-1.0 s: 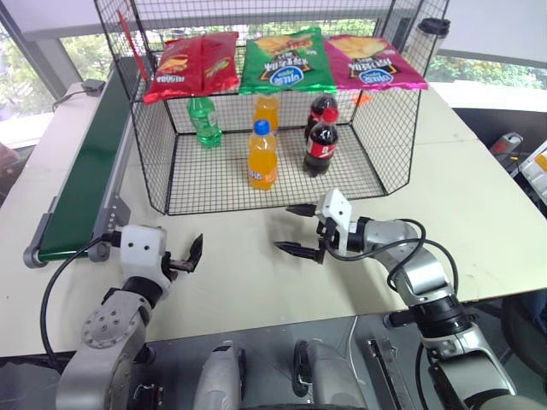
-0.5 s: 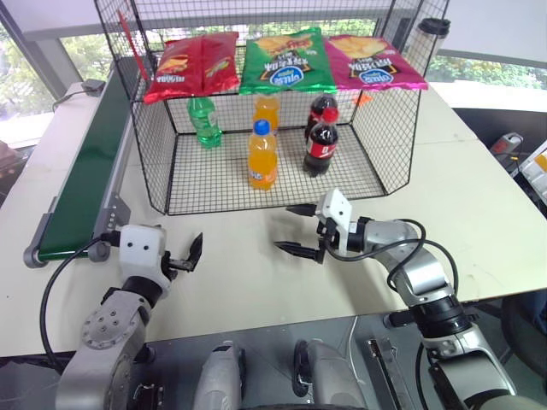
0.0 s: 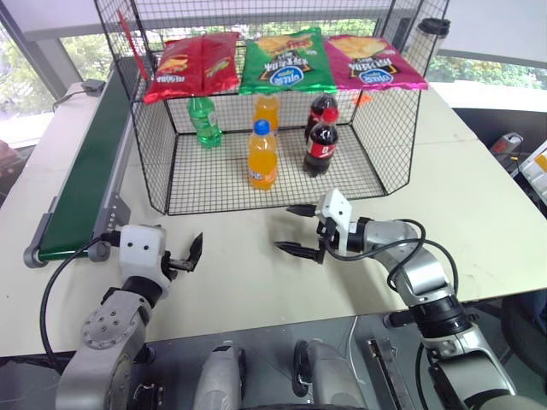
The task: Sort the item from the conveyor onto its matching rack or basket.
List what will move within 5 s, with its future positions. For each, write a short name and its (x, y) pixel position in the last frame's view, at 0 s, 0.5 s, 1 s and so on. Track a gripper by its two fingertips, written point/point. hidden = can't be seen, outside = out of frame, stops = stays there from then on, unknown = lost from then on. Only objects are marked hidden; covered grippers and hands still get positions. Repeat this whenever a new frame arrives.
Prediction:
green soda bottle with yellow cap: hidden hidden (101, 64) (98, 84) (85, 111) (73, 140) (51, 179) (38, 208) (67, 190) (124, 172) (174, 167)
left gripper: (159, 226)/(202, 232) (159, 226)/(202, 232) (159, 227)/(202, 233) (141, 221)/(187, 225) (96, 209)/(150, 208) (48, 223)/(105, 220) (38, 215)/(90, 213) (36, 214)/(81, 208) (64, 199)/(110, 196) (118, 182)/(163, 181) (164, 177)/(202, 177)
right gripper: (285, 208)/(273, 243) (285, 208)/(273, 243) (285, 208)/(273, 243) (281, 208)/(271, 245) (271, 208)/(263, 249) (269, 207)/(262, 246) (269, 206)/(262, 245) (270, 205)/(262, 244) (270, 205)/(262, 244) (275, 203)/(264, 241) (285, 199)/(271, 232)

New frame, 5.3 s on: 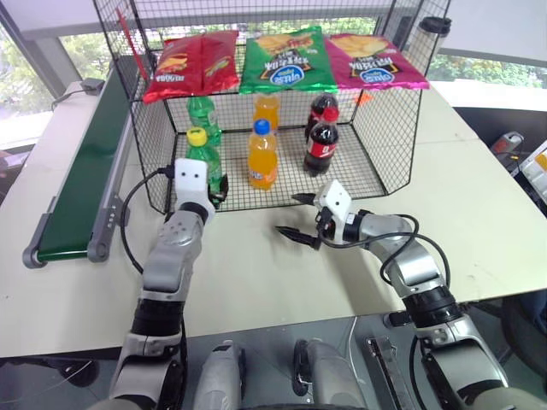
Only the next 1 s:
left gripper: (192, 174)/(226, 174) (189, 171)/(227, 170) (181, 173)/(224, 173)

